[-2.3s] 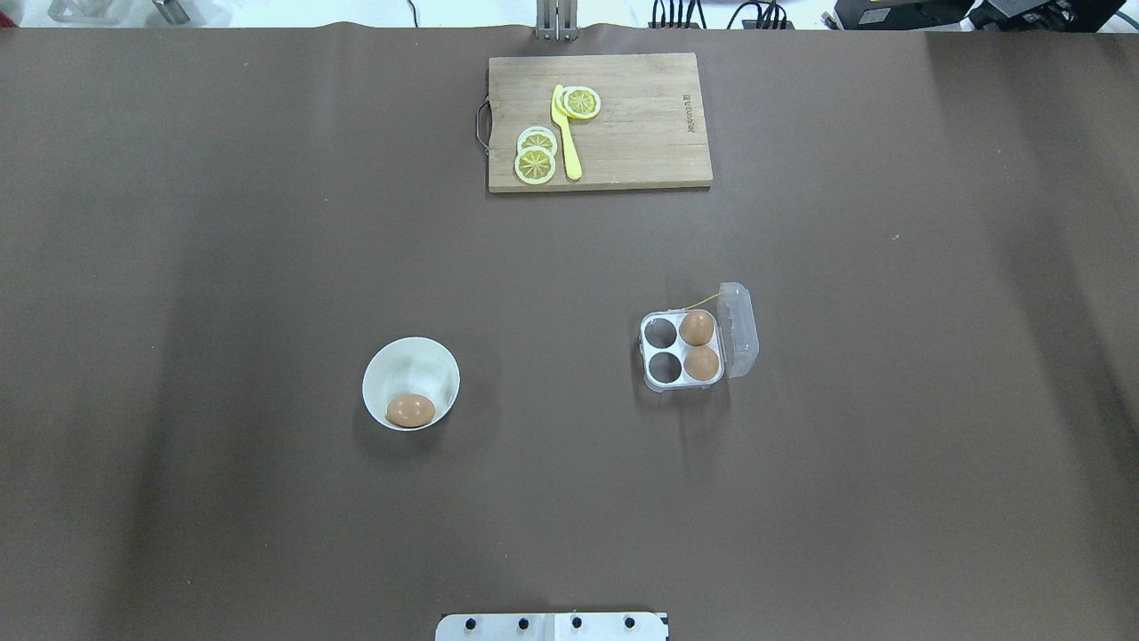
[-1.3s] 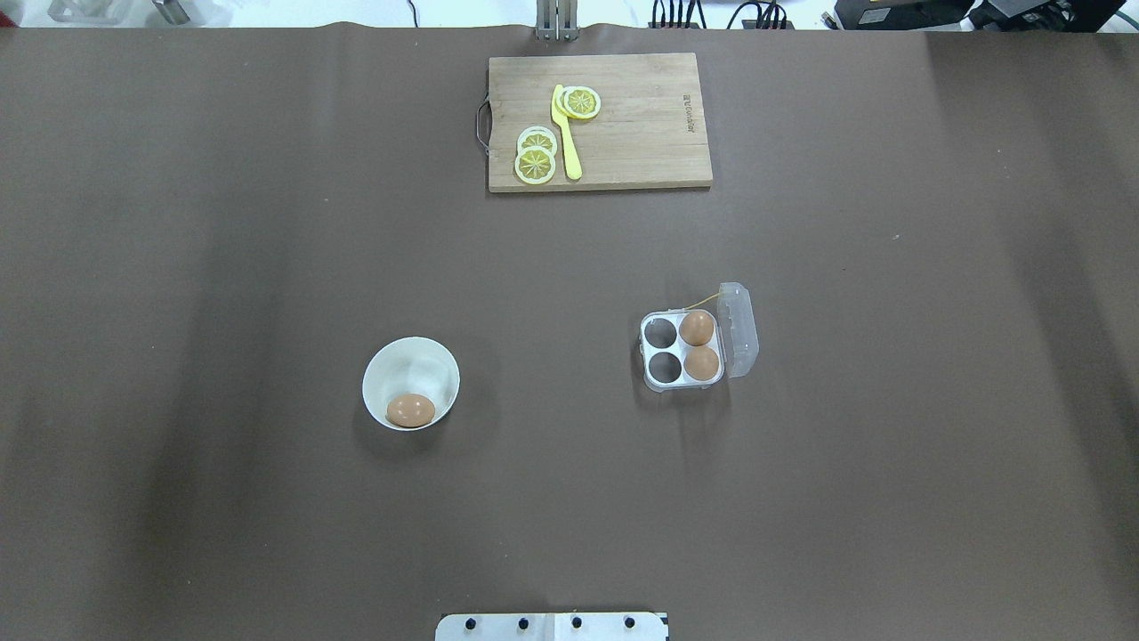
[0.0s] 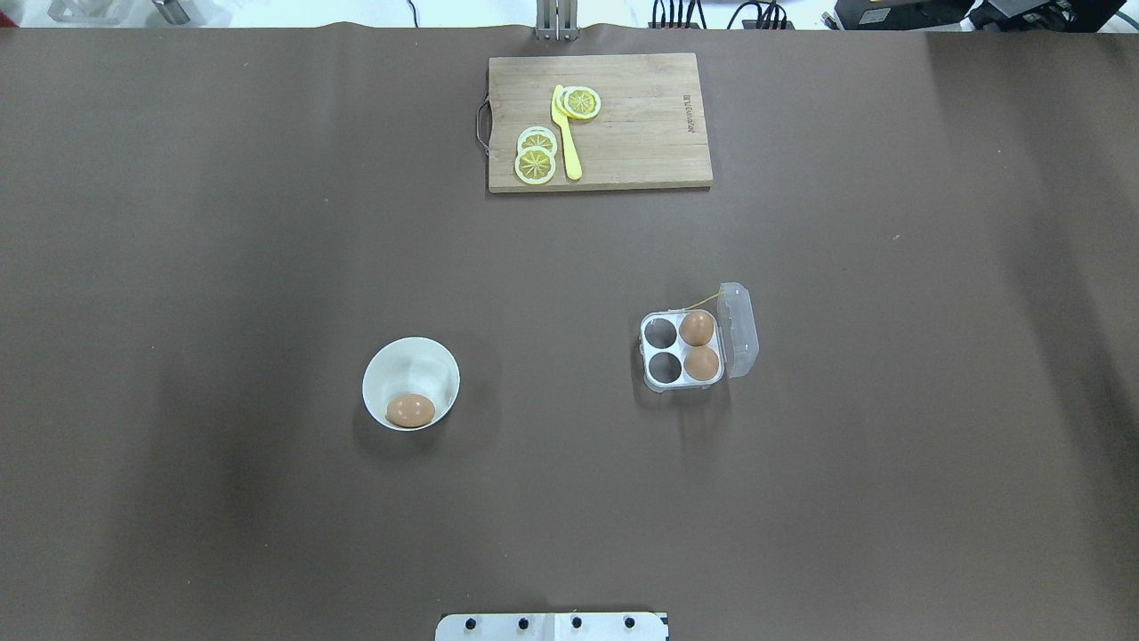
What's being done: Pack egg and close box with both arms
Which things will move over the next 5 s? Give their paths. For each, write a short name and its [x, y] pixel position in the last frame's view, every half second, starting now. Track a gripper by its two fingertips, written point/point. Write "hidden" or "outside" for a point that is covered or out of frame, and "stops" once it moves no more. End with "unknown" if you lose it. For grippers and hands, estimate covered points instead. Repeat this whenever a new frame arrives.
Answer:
robot's left gripper: outside [93, 228]/[137, 263] [301, 278]/[332, 321] [383, 342]/[410, 388] [389, 355]/[410, 408] [390, 359]/[408, 415] [393, 365]/[408, 415] [396, 372]/[410, 418] stops

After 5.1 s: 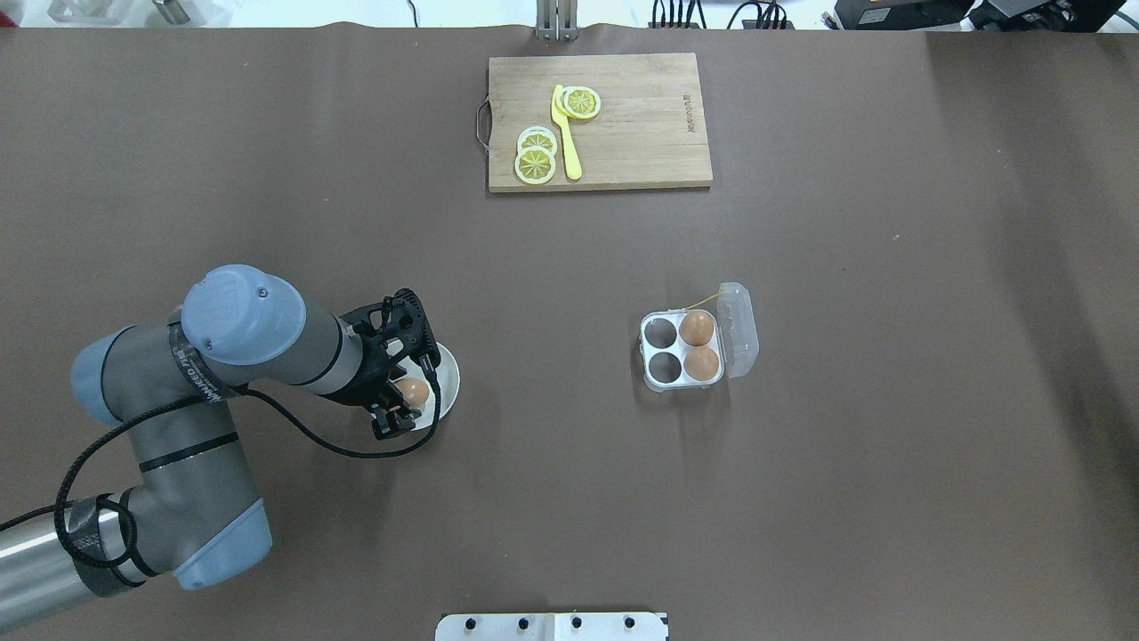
brown egg: [409, 392] [410, 390] [411, 390] [421, 386] [466, 365] [537, 345] [594, 350] [640, 359] [657, 354] [672, 349] [678, 341]
robot's left gripper: [401, 376]/[414, 415] [399, 377]/[413, 415] [398, 380]/[410, 412] [400, 383]/[414, 408] [448, 358]/[463, 385] [522, 335]/[537, 363] [590, 339]/[605, 368] [631, 348]/[647, 377] [649, 346]/[665, 374] [667, 331]/[682, 359] [672, 320]/[688, 348]

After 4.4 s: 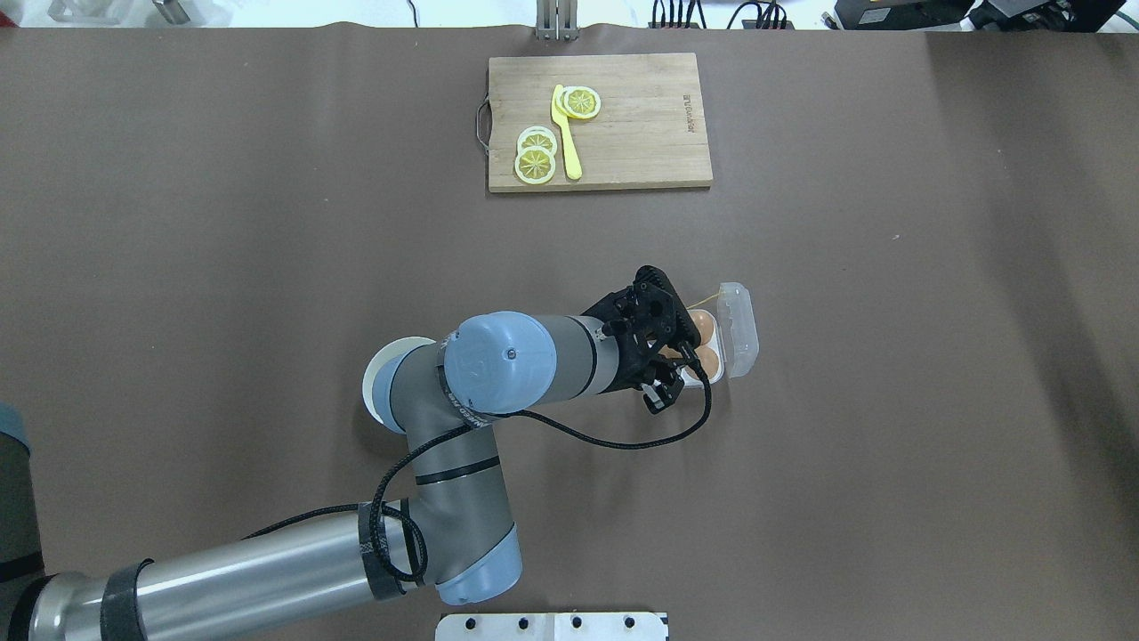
robot's left gripper: [663, 336]/[679, 364] [674, 319]/[690, 347] [668, 325]/[683, 352] [667, 330]/[683, 357] [667, 331]/[682, 358] [659, 318]/[689, 371] [657, 310]/[693, 370] [596, 289]/[648, 337] [362, 218]/[430, 247] [126, 189]/[203, 193] [1, 170]/[79, 152]
robot's right gripper: outside outside outside outside outside outside outside [1137, 211]/outside [1076, 194]/[1136, 184] [946, 210]/[1004, 201] [850, 273]/[863, 272]

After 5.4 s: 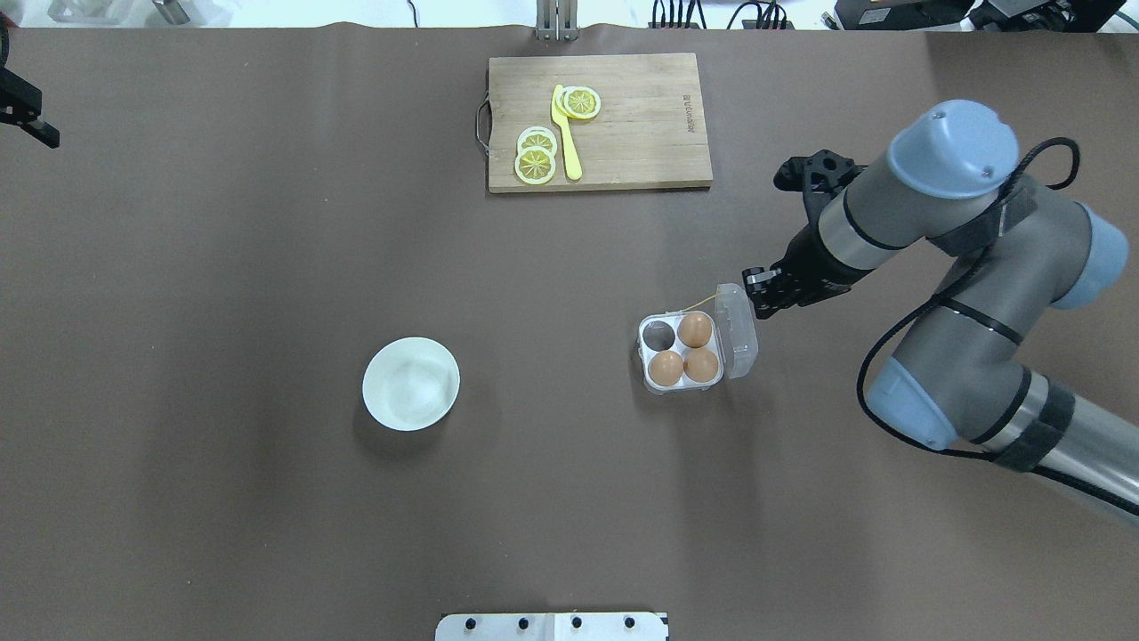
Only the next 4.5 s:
robot's left gripper: outside/[54, 143] outside/[48, 144] outside/[37, 141] outside outside outside stops
robot's right gripper: [763, 309]/[763, 309] [688, 319]/[688, 319] [748, 253]/[748, 253] [895, 183]/[895, 183] [1056, 165]/[1056, 165] outside outside outside stops

